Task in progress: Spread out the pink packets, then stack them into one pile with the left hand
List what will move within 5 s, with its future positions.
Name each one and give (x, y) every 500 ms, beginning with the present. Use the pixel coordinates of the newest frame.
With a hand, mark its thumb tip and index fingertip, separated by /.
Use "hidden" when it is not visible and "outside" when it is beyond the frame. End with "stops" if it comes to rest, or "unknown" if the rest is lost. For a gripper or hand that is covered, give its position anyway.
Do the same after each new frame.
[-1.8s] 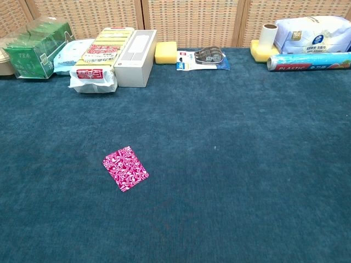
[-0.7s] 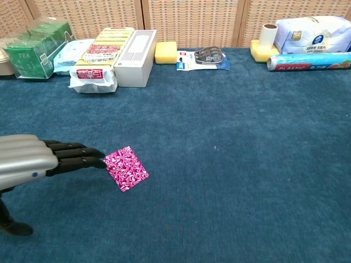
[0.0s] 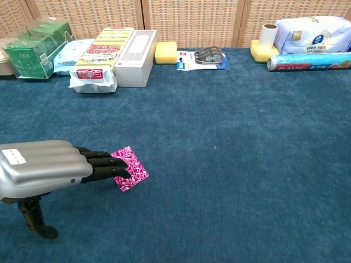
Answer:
pink patterned packet: (126, 169) (125, 169) (110, 151) (97, 143) stops
pink patterned packet: (126, 169) (126, 169) (122, 165) (122, 162) (122, 162) (122, 162) (121, 163) (100, 166) (70, 170) (54, 170) (54, 170)
left robot hand: (56, 235)/(130, 176) (59, 235)/(129, 180) (51, 215)/(112, 162) (26, 187)/(80, 137) (24, 191)/(84, 137) (39, 204)/(104, 149) (49, 219)/(115, 166) (25, 229)/(95, 175) (0, 233)/(59, 176) (0, 218)/(42, 163) (37, 191)/(84, 142)

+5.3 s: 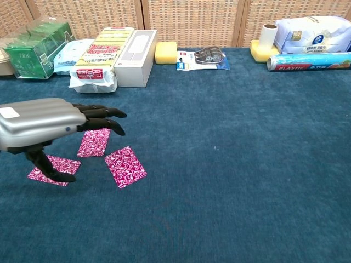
pink patterned packet: (126, 167) (126, 167) (126, 167) (126, 167) (125, 167) (124, 165) (121, 153) (112, 142) (53, 152) (35, 164) (47, 167)
left robot hand: (74, 179)/(123, 134) (96, 181)/(141, 142) (109, 181)/(149, 149) (113, 181)/(148, 154) (113, 179)/(143, 155) (111, 177)/(137, 157) (106, 164)/(133, 144) (99, 153)/(126, 132) (39, 163)/(66, 140) (24, 176)/(52, 153) (37, 179)/(63, 156)

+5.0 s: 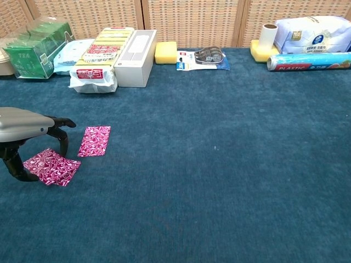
pink patterned packet: (47, 167) (48, 165) (52, 172) stops
left robot hand: (37, 179)/(63, 156) (40, 178)/(63, 154) (38, 183)/(62, 155) (59, 151)/(88, 126) (55, 133)/(100, 112) (69, 141)/(113, 124) (77, 144)/(120, 130) (76, 145)/(119, 132) (78, 146)/(117, 136) (79, 147)/(112, 138) (78, 145)/(109, 137)

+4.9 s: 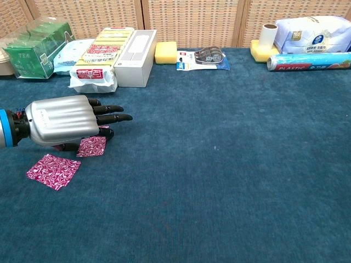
pink patterned packet: (93, 141) (94, 131) (68, 151) (49, 161) (48, 169) (49, 168) (51, 169) (53, 164) stops
left robot hand: (78, 147)/(109, 139) (78, 139)/(109, 126) (53, 159)/(84, 143) (32, 169)/(65, 152) (32, 178)/(64, 160) (33, 178)/(63, 158) (35, 180)/(64, 158) (32, 179)/(70, 150) (32, 177)/(77, 143) (28, 179)/(74, 142) (22, 181)/(70, 141)

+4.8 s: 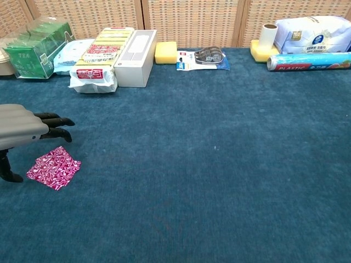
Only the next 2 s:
pink patterned packet: (54, 163) (54, 163) (52, 168) stops
left robot hand: (22, 180)/(70, 141) (23, 183)/(70, 142) (23, 183)/(60, 151) (23, 176)/(56, 147) (9, 135)/(45, 101)

